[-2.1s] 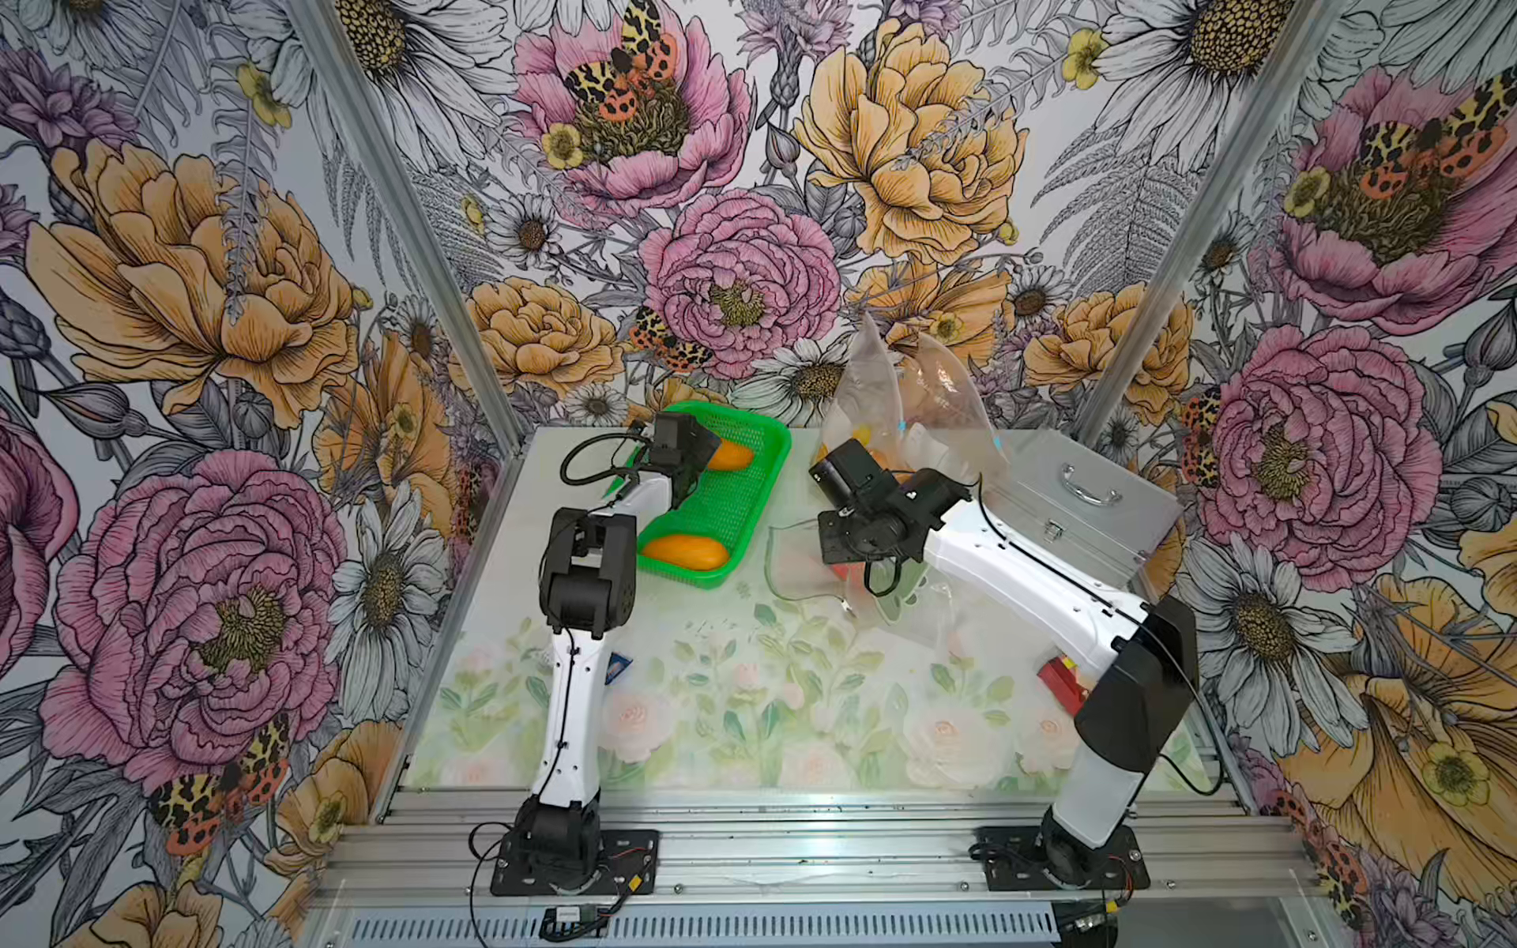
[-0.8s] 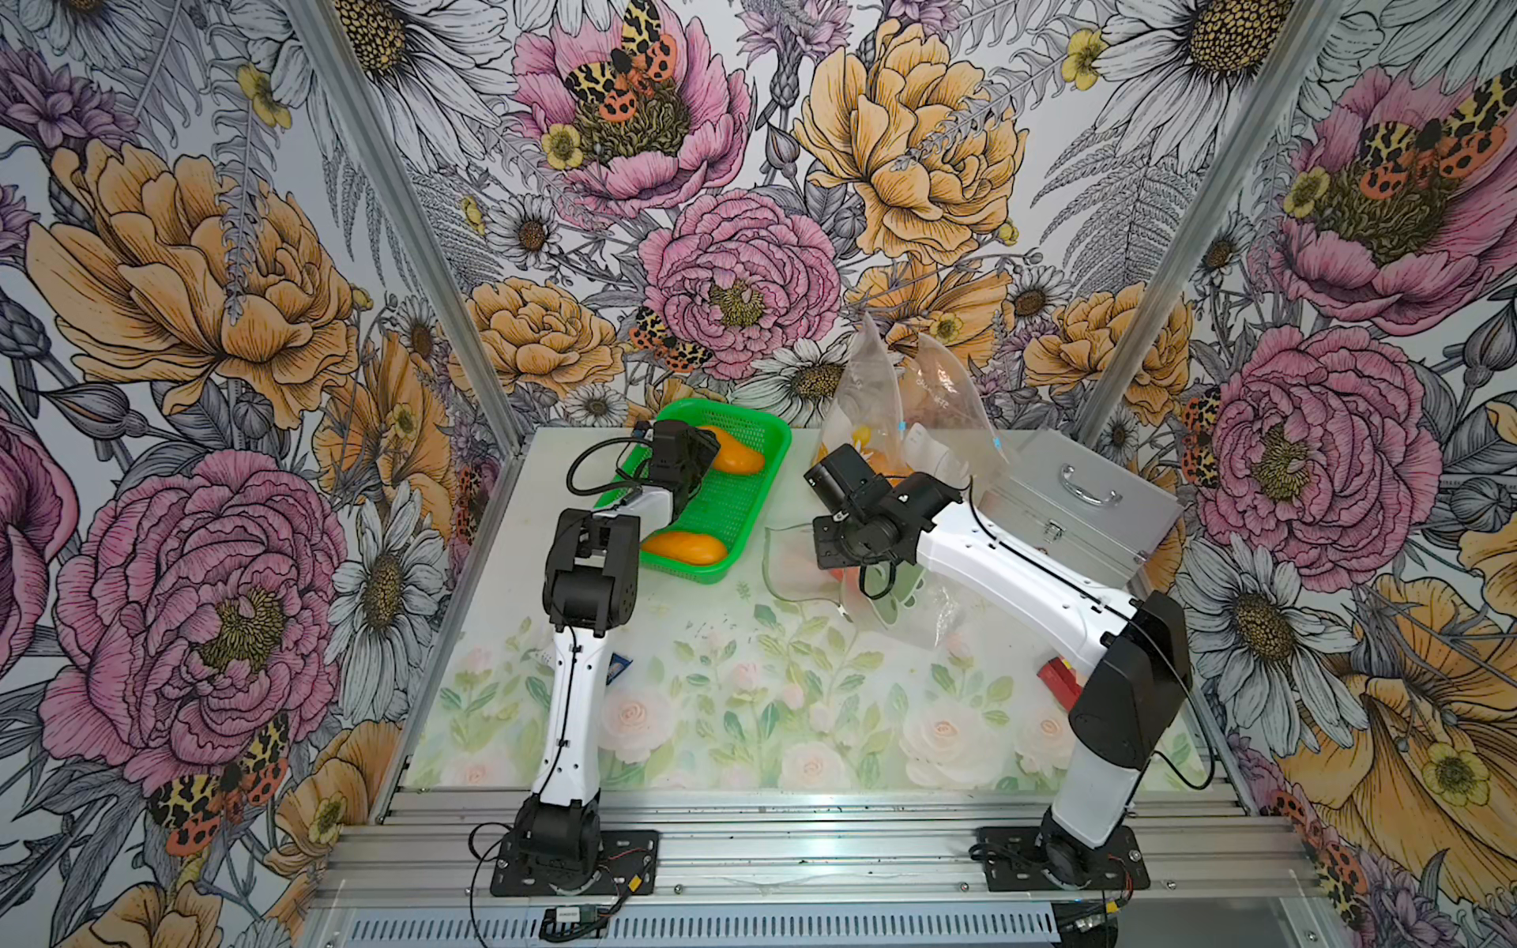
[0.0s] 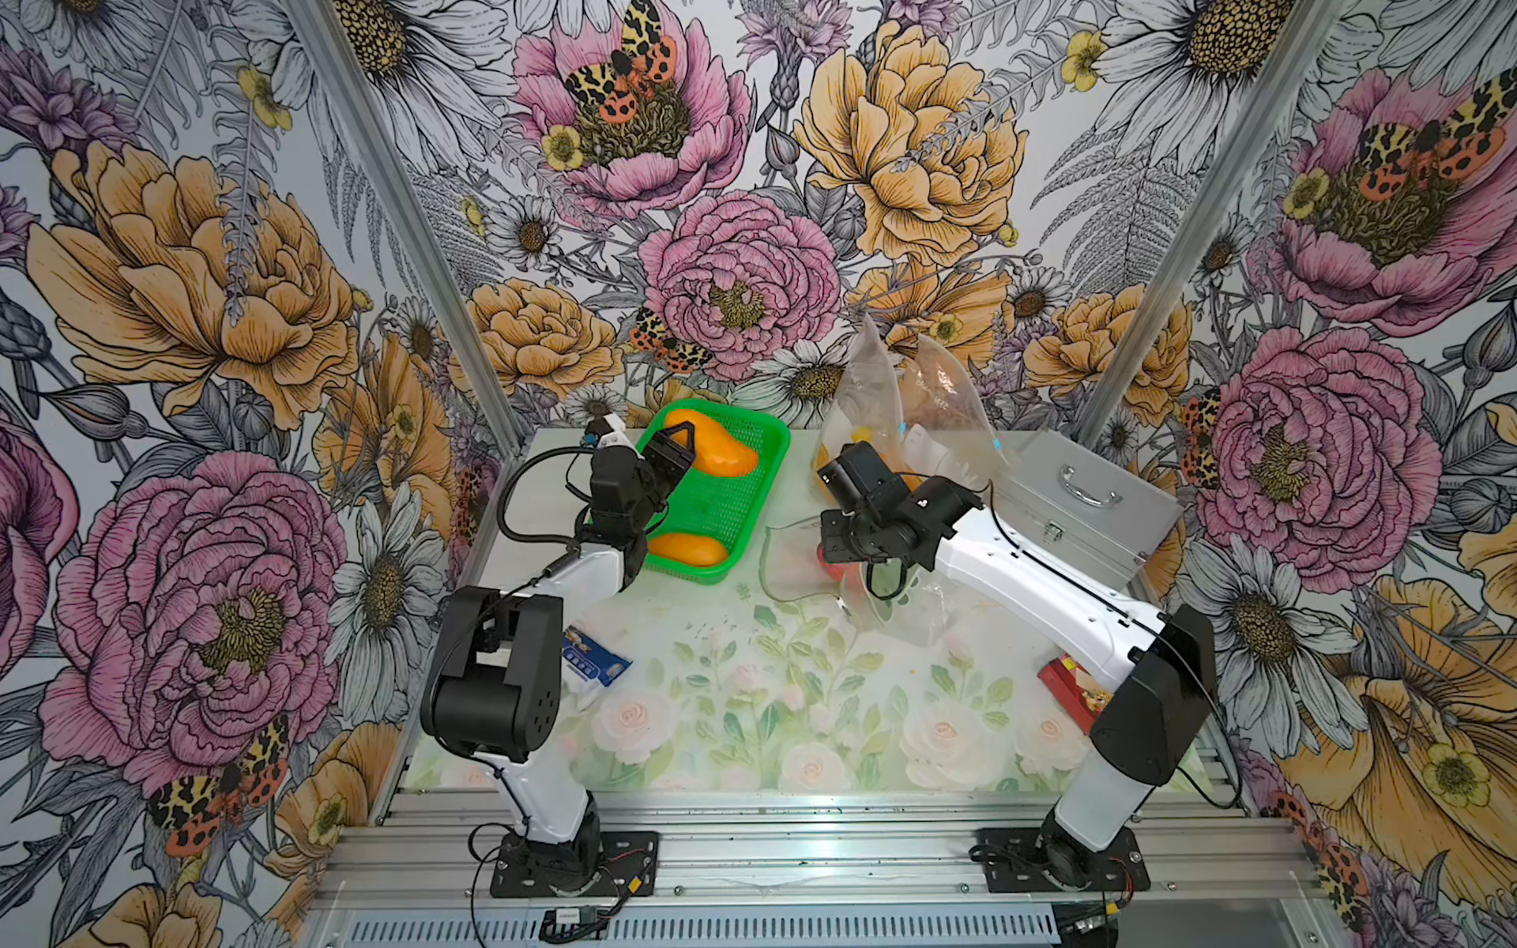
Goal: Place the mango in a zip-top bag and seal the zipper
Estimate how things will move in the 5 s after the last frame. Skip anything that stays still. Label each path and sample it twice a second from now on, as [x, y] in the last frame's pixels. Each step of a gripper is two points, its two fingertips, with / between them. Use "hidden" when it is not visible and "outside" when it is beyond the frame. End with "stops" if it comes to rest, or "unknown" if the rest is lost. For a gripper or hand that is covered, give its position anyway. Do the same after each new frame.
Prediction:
orange mango: [711, 443] [746, 487] [780, 531] [814, 563] [840, 585] stops
orange mango: [685, 550] [685, 550] [685, 550] [685, 550] [685, 550] [685, 550] [685, 550] [685, 550] [683, 546] [687, 529] [686, 514]
robot's left gripper: [679, 446]/[693, 425] [741, 497]/[762, 484] [756, 527]/[782, 517] [786, 554]/[812, 544] [787, 562]/[819, 546] [702, 504]/[747, 495] [651, 498]/[700, 517] [675, 524]/[710, 552] [675, 529]/[708, 560] [672, 521]/[696, 543] [672, 497]/[697, 510]

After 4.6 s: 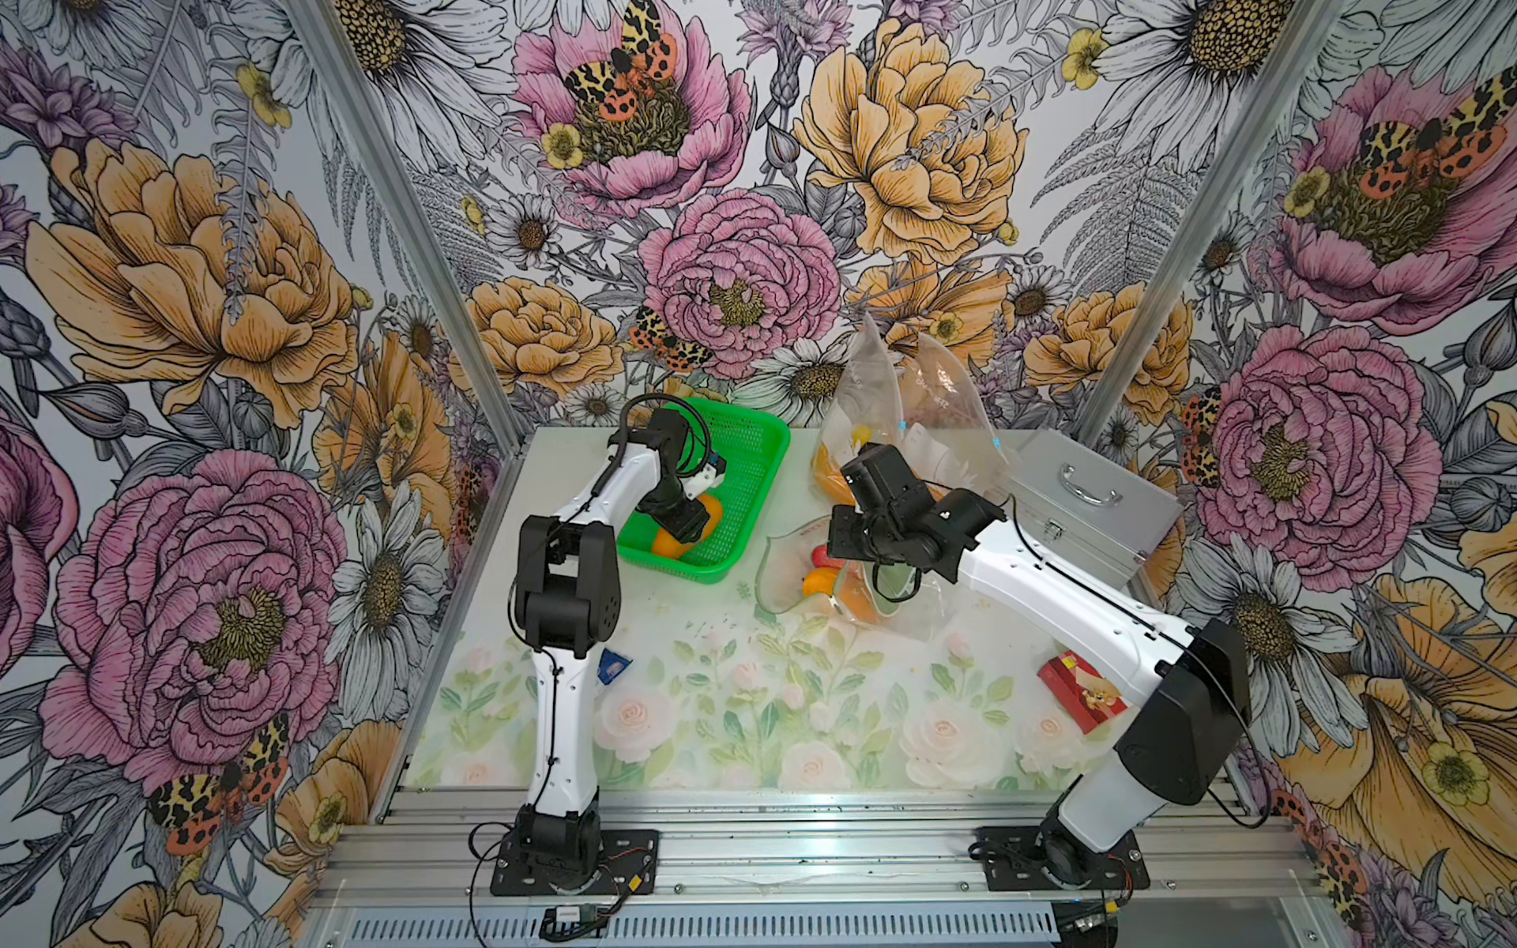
orange mango: [687, 526] [685, 512] [683, 498] [741, 520] [766, 532] [798, 555] [820, 571] [823, 569] [799, 557] [800, 559] [813, 549]
robot's left gripper: [672, 519]/[696, 540] [671, 494]/[697, 506] [667, 489]/[698, 489] [734, 526]/[763, 522] [750, 539]/[777, 530] [792, 570]/[823, 561] [794, 576]/[834, 562] [758, 551]/[803, 540] [710, 574]/[747, 560] [724, 581]/[754, 565] [757, 568]/[758, 567]

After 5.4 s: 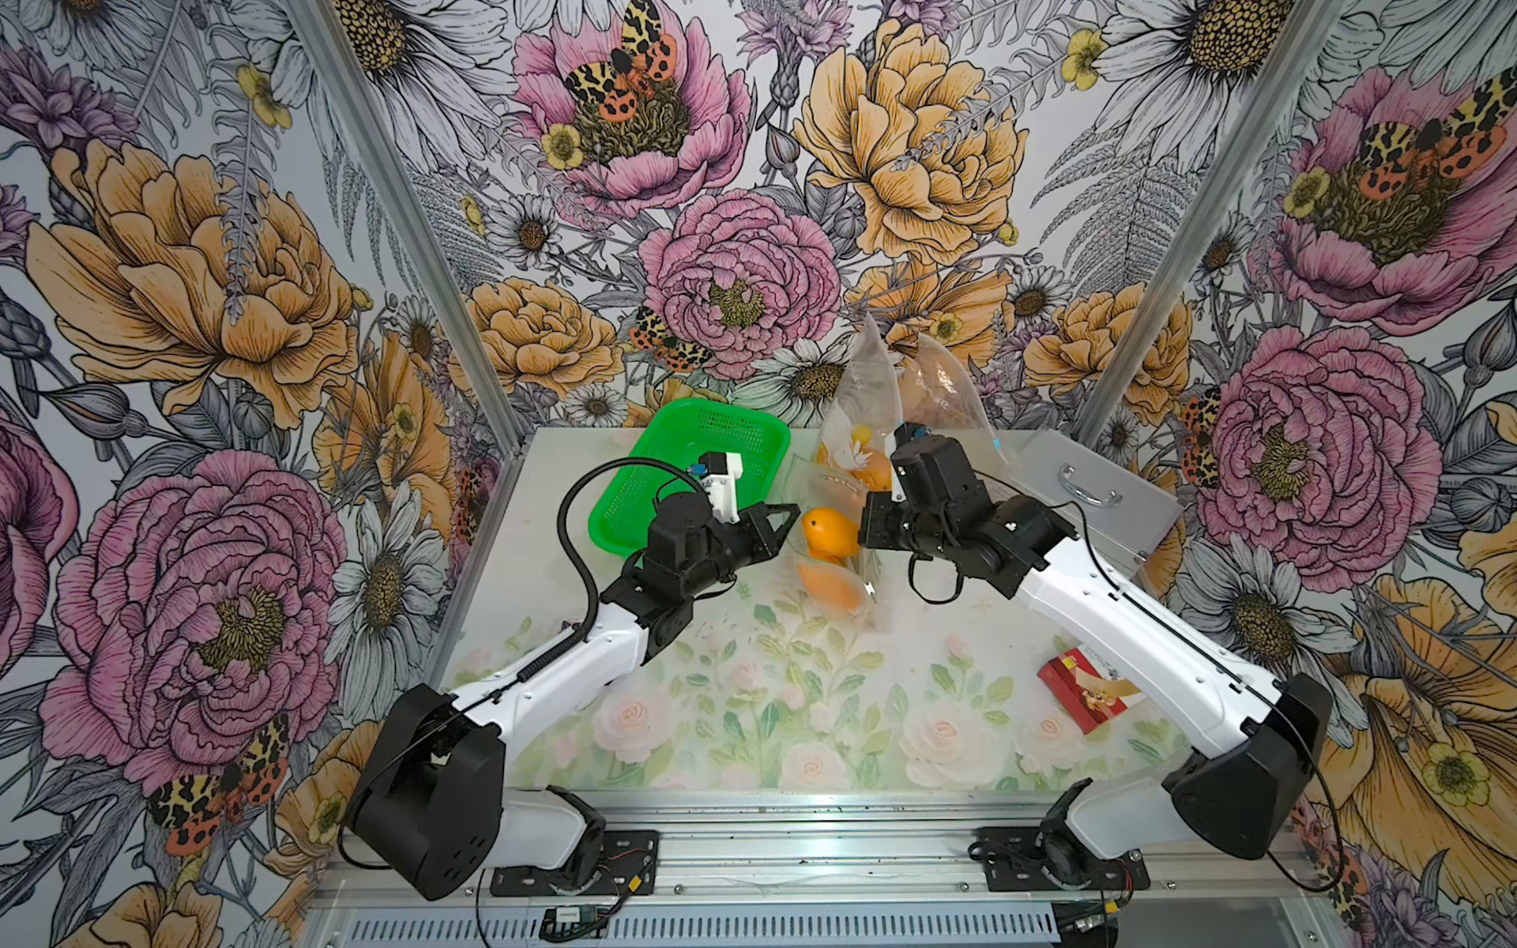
orange mango: [830, 583] [787, 585] [815, 597] [815, 597] [819, 600] [820, 598] [815, 600] [808, 606] [817, 624] [837, 649] [840, 659]
orange mango: [830, 536] [825, 547] [841, 564] [841, 564] [847, 565] [849, 565] [838, 571] [830, 580] [857, 595] [903, 616] [912, 636]
clear zip-top bag with green print: [832, 559] [818, 545] [832, 559] [834, 559] [840, 564] [841, 563] [836, 558] [829, 555] [843, 575] [870, 609] [873, 619]
robot's left gripper: [796, 510]/[797, 509] [820, 456]/[821, 456] [838, 491]/[839, 491] [841, 487]/[842, 487] [795, 508]/[826, 515] [829, 594]/[871, 639] [846, 575]/[849, 577] [826, 526]/[827, 527] [825, 495]/[825, 496] [860, 548]/[860, 549] [853, 568]/[853, 569]
robot's right gripper: [865, 513]/[866, 514] [881, 514]/[881, 514] [862, 490]/[897, 489] [858, 477]/[887, 472] [854, 483]/[883, 477] [853, 474]/[883, 468] [868, 470]/[881, 468] [908, 444]/[957, 439] [901, 449]/[968, 422] [883, 524]/[904, 471] [867, 544]/[869, 518]

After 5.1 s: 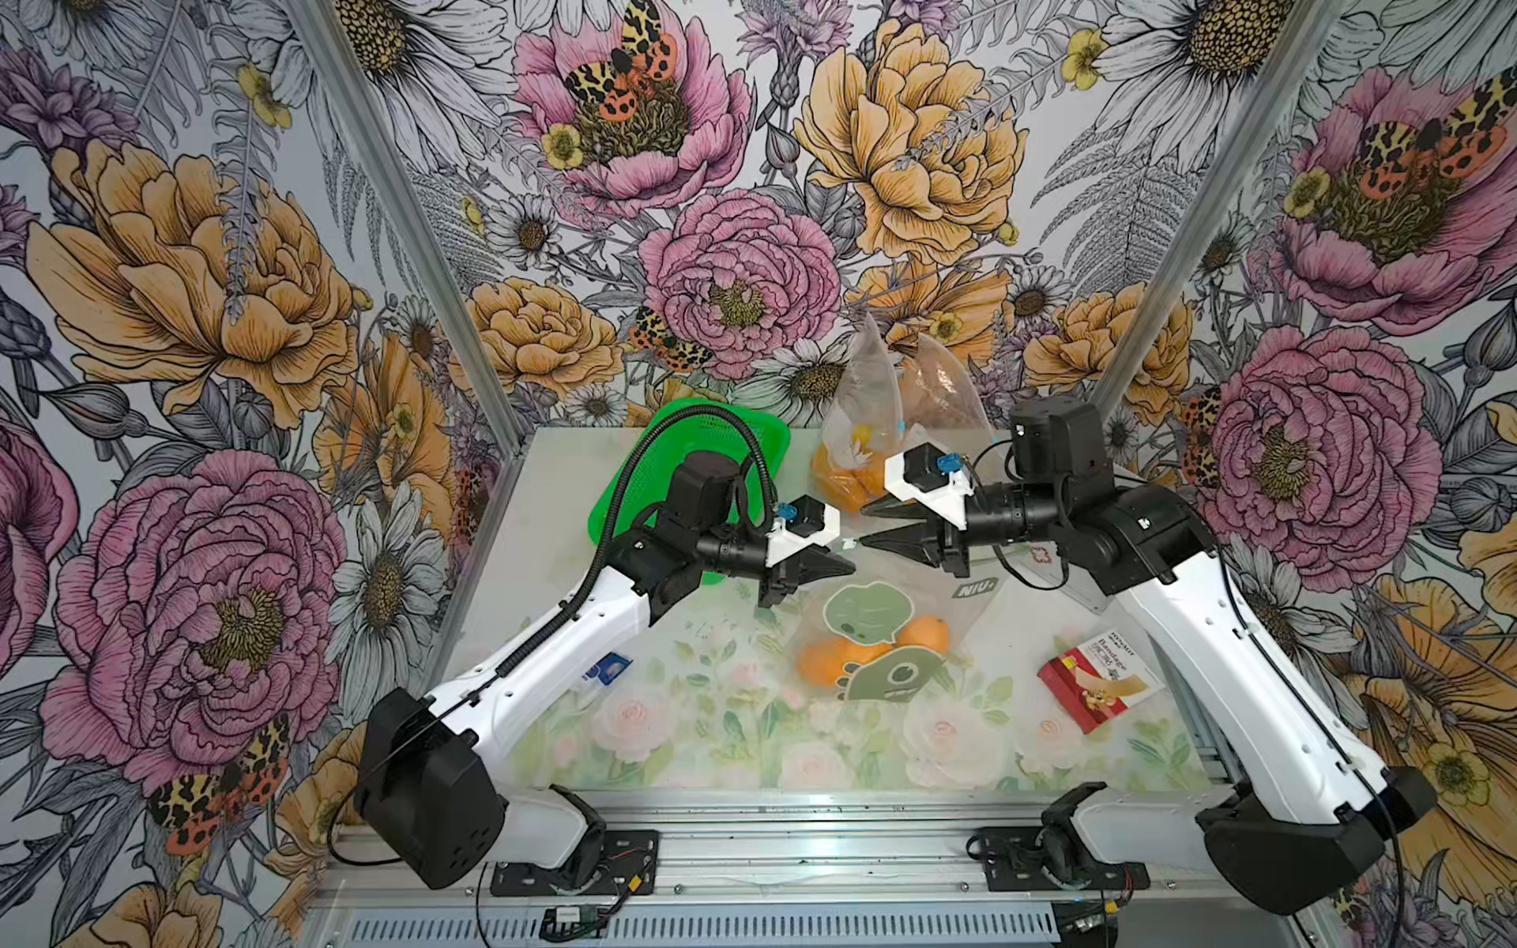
orange mango: [839, 659] [833, 657] [830, 653] [828, 650] [827, 649] [819, 647] [804, 643] [790, 639] [782, 639] stops
orange mango: [913, 638] [907, 636] [904, 635] [902, 634] [901, 633] [892, 633] [877, 634] [862, 635] [849, 635] [839, 633] [837, 614]
clear zip-top bag with green print: [872, 619] [872, 617] [872, 615] [872, 612] [872, 611] [863, 611] [848, 610] [833, 609] [819, 609] [806, 608] [796, 597]
robot's left gripper: [853, 568]/[853, 570] [848, 565]/[848, 567] [845, 562]/[845, 564] [843, 560]/[843, 561] [842, 558]/[842, 560] [827, 553]/[827, 555] [809, 546]/[809, 548] [797, 543]/[797, 545] [789, 537]/[790, 542] [744, 527]/[752, 553] [747, 538]/[747, 540]
robot's right gripper: [862, 539]/[863, 513] [838, 559]/[838, 533] [835, 558]/[835, 531] [831, 556]/[831, 530] [831, 556]/[831, 531] [831, 557]/[831, 532] [811, 549]/[810, 522] [802, 556]/[801, 532] [802, 558]/[801, 534] [791, 566]/[790, 543] [811, 542]/[823, 504]

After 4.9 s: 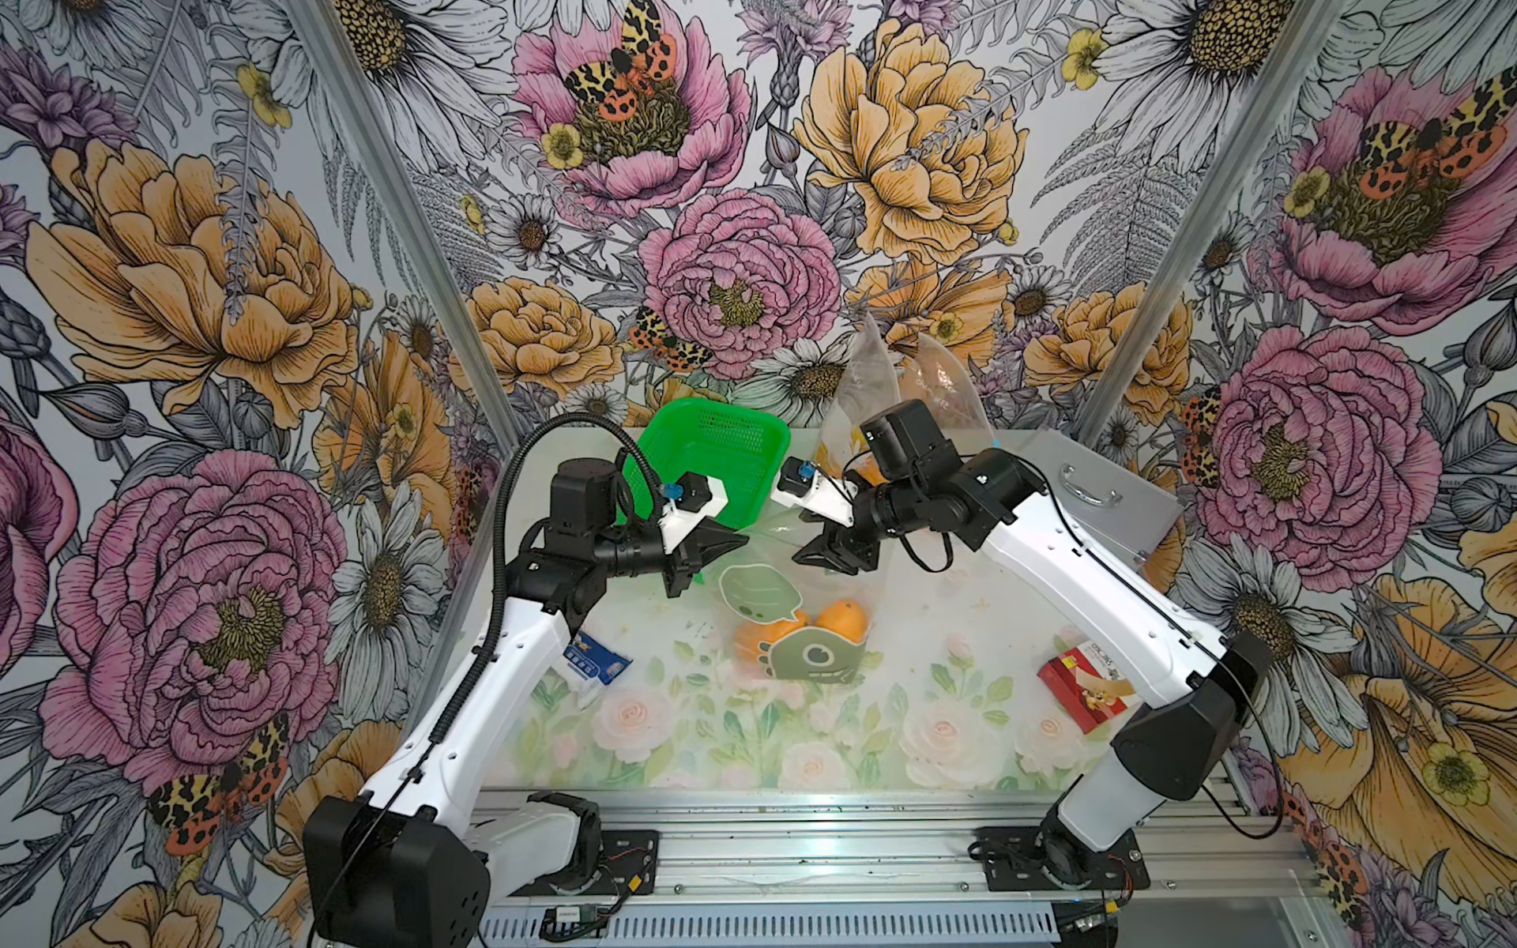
orange mango: [837, 626] [837, 607] [838, 607] [837, 607] [833, 607] [832, 607] [835, 606] [845, 604] [854, 601] [864, 602] [873, 608]
clear zip-top bag with green print: [799, 604] [796, 594] [795, 598] [793, 600] [791, 601] [789, 601] [792, 599] [802, 595] [812, 592] [824, 592] [839, 597]
robot's left gripper: [746, 538]/[747, 540] [752, 542]/[753, 544] [758, 547]/[759, 549] [760, 553]/[760, 554] [741, 521]/[754, 561] [729, 556]/[741, 584] [724, 544]/[725, 545] [742, 533]/[743, 534] [752, 537]/[752, 538] [836, 511]/[836, 512] [834, 501]/[834, 502]
robot's right gripper: [797, 557]/[804, 520] [832, 509]/[859, 457] [796, 552]/[815, 481] [788, 543]/[793, 510] [798, 555]/[803, 521] [796, 559]/[800, 526] [788, 548]/[792, 515] [766, 522]/[771, 489] [765, 524]/[770, 490] [852, 524]/[867, 493] [907, 512]/[957, 476]

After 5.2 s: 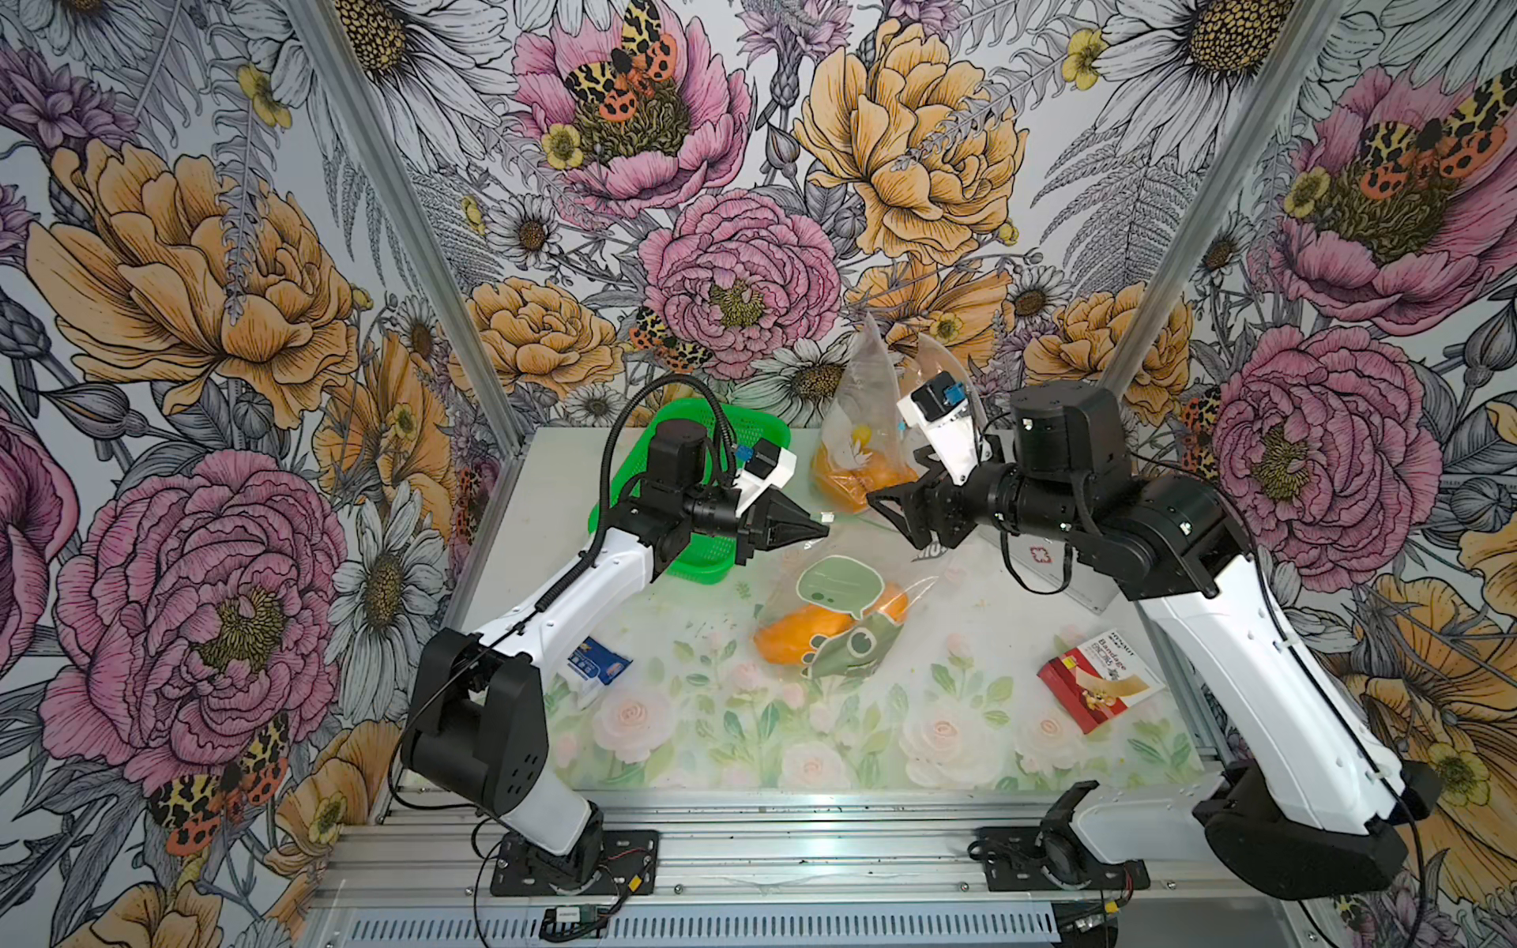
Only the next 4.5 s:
clear zip-top bag with green print: [846, 600] [835, 602] [839, 602] [841, 602] [839, 602] [837, 599] [834, 595] [831, 592] [824, 589] [819, 586]
robot's left gripper: [827, 530]/[827, 531] [801, 536]/[801, 537] [798, 536]/[798, 537] [798, 536]/[798, 537] [795, 534]/[795, 535] [789, 532]/[789, 533] [763, 521]/[763, 523] [752, 512]/[752, 513] [745, 506]/[745, 507] [737, 502]/[737, 504]
robot's right gripper: [871, 497]/[915, 458] [806, 517]/[825, 477] [798, 535]/[800, 524] [790, 534]/[790, 522] [791, 530]/[791, 525] [791, 527]/[792, 523] [806, 526]/[806, 522] [857, 528]/[858, 524] [898, 536]/[899, 532] [923, 533]/[925, 530]

